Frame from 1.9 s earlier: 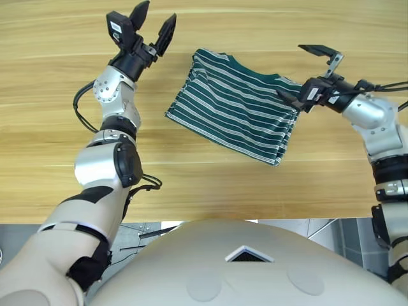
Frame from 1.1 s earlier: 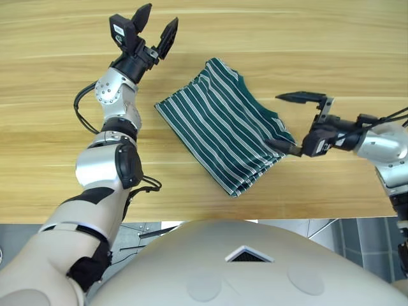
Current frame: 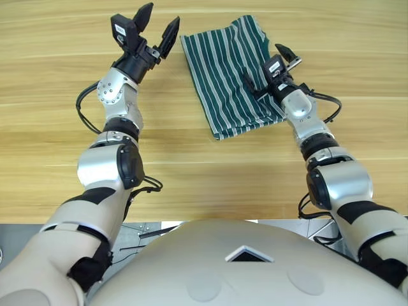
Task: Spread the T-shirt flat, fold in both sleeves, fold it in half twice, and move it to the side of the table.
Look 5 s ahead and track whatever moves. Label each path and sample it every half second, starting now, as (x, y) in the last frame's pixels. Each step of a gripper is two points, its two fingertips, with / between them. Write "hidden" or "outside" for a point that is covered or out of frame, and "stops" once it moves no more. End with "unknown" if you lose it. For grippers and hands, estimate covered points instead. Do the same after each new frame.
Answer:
green striped T-shirt: (233, 78) (226, 108) (226, 108) (226, 110) (227, 111) (227, 113) (227, 113) (226, 113) (226, 115) (226, 122) (226, 137)
left gripper: (152, 3)/(179, 17) (153, 3)/(180, 17) (154, 3)/(182, 18) (166, 53)/(181, 71) (177, 103)/(181, 124) (187, 143)/(180, 168) (189, 145)/(186, 164) (187, 155)/(186, 160) (187, 157)/(186, 160) (186, 162)/(184, 165) (182, 170)/(180, 174)
right gripper: (275, 45)/(244, 71) (240, 85)/(219, 122) (244, 73)/(226, 115) (255, 94)/(243, 133) (266, 115)/(260, 152) (272, 133)/(271, 169) (263, 141)/(263, 173) (263, 152)/(262, 168) (262, 159)/(264, 164) (266, 165)/(268, 170) (272, 175)/(274, 180)

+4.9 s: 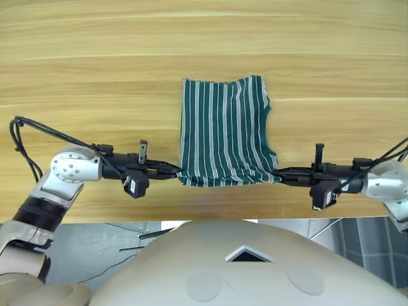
green striped T-shirt: (226, 133) (228, 150) (228, 125) (224, 112) (226, 106) (233, 104) (237, 102) (238, 101) (238, 101) (238, 101) (256, 85)
left gripper: (182, 170)/(180, 173) (179, 172)/(177, 177) (183, 103)/(181, 108) (192, 83)/(191, 87) (196, 75)/(197, 80) (197, 75)/(201, 81) (184, 64)/(197, 76) (137, 37)/(150, 47) (78, 6)/(83, 8) (73, 0)/(77, 0) (82, 0)/(85, 1)
right gripper: (272, 172)/(273, 177) (276, 184)/(277, 190) (277, 115)/(276, 120) (268, 107)/(267, 111) (272, 95)/(266, 102) (283, 80)/(271, 92) (300, 61)/(279, 72) (283, 48)/(263, 63) (248, 41)/(235, 62) (218, 74)/(215, 81) (238, 71)/(237, 74)

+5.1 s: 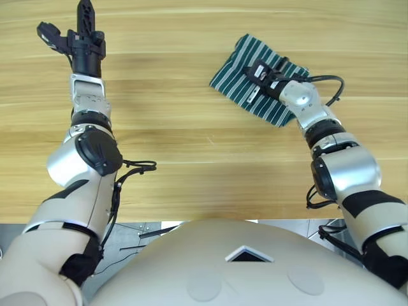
green striped T-shirt: (260, 81) (311, 87) (352, 91) stops
left gripper: (84, 0)/(86, 1) (80, 5)/(81, 7) (81, 9)/(82, 12) (102, 22)/(104, 24) (108, 42)/(110, 42) (102, 48)/(105, 48) (104, 45)/(107, 45) (107, 41)/(109, 41) (109, 40)/(111, 40) (110, 39)/(113, 39) (112, 39)/(114, 39)
right gripper: (245, 68)/(244, 71) (314, 63)/(312, 64) (348, 44)/(346, 44) (282, 15)/(279, 15) (281, 37)/(278, 37) (293, 38)/(290, 38) (295, 40)/(293, 40) (298, 42)/(295, 42) (302, 43)/(299, 43) (305, 44)/(303, 43) (306, 44)/(303, 43)

